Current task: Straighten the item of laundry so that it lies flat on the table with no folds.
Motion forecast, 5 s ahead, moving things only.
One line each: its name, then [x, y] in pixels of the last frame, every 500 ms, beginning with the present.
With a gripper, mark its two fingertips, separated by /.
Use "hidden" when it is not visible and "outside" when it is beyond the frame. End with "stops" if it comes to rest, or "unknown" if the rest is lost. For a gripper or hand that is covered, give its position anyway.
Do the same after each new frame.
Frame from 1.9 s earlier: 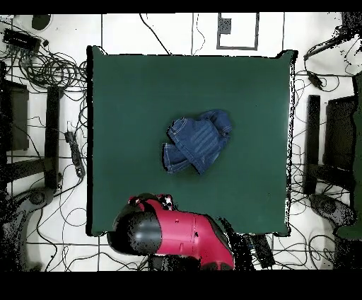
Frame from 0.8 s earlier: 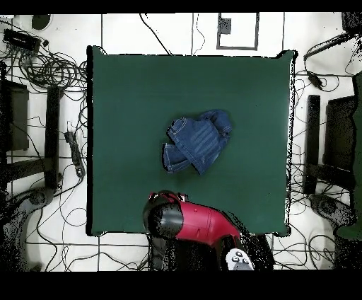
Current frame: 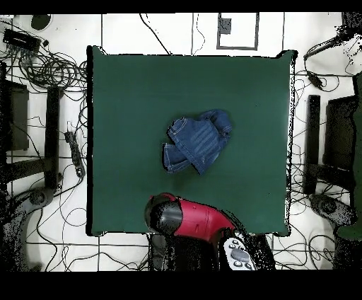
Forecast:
gripper: [170, 202]/[170, 202] [167, 196]/[167, 196] [167, 193]/[167, 193] [167, 196]/[167, 196] [167, 198]/[167, 198] [169, 196]/[169, 196] [169, 195]/[169, 195] [169, 198]/[169, 198] [175, 210]/[175, 210] [174, 223]/[174, 223] [169, 235]/[169, 235]

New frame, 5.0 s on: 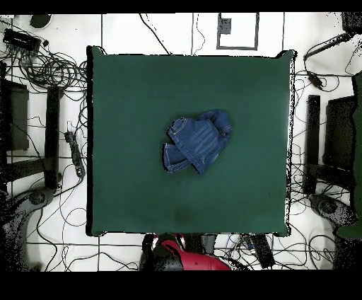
gripper: [169, 235]/[169, 235] [167, 237]/[167, 237] [171, 224]/[171, 224] [171, 208]/[171, 208] [170, 193]/[170, 193] [172, 180]/[172, 180] [173, 176]/[173, 176] [174, 172]/[174, 172] [174, 174]/[174, 174] [178, 160]/[178, 160] [183, 140]/[183, 140]

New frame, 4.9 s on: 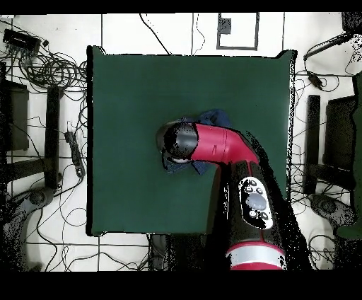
gripper: [182, 144]/[182, 144] [183, 135]/[183, 135] [179, 136]/[179, 136] [175, 138]/[175, 138] [172, 140]/[176, 140] [168, 141]/[180, 141] [168, 143]/[179, 143] [173, 147]/[184, 145] [189, 138]/[200, 137] [192, 137]/[203, 135] [177, 143]/[187, 141]

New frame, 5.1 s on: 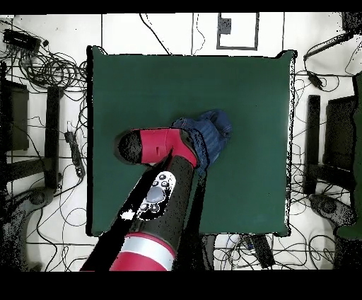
gripper: [175, 145]/[185, 143] [173, 153]/[184, 152] [176, 157]/[186, 156] [179, 154]/[189, 153] [179, 149]/[189, 148] [181, 146]/[191, 145] [187, 143]/[197, 142] [183, 143]/[193, 142] [183, 141]/[193, 140] [188, 138]/[198, 136] [188, 136]/[198, 135]

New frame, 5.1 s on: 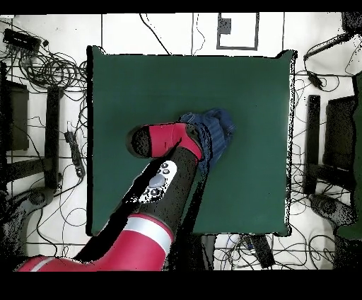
blue denim jeans: [203, 138] [203, 137] [203, 136] [203, 136] [201, 137] [196, 141] [175, 156] [133, 174] [132, 167] [165, 152] [147, 163]
gripper: [188, 136]/[198, 134] [192, 128]/[198, 127] [196, 125]/[196, 125] [196, 125]/[196, 125] [194, 133]/[194, 133] [189, 143]/[189, 143] [155, 162]/[155, 162] [109, 187]/[109, 187] [126, 180]/[126, 180] [172, 173]/[172, 173] [144, 190]/[144, 190]

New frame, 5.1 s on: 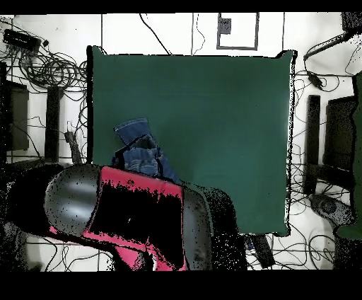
blue denim jeans: [145, 164] [137, 172] [117, 171] [99, 177] [67, 188] [48, 194] [52, 192] [36, 196] [30, 203] [46, 199] [122, 156]
gripper: [144, 191]/[144, 191] [114, 200]/[114, 200] [90, 203]/[90, 203] [59, 206]/[59, 206] [13, 221]/[13, 221] outside outside outside outside outside [91, 182]/[91, 182]

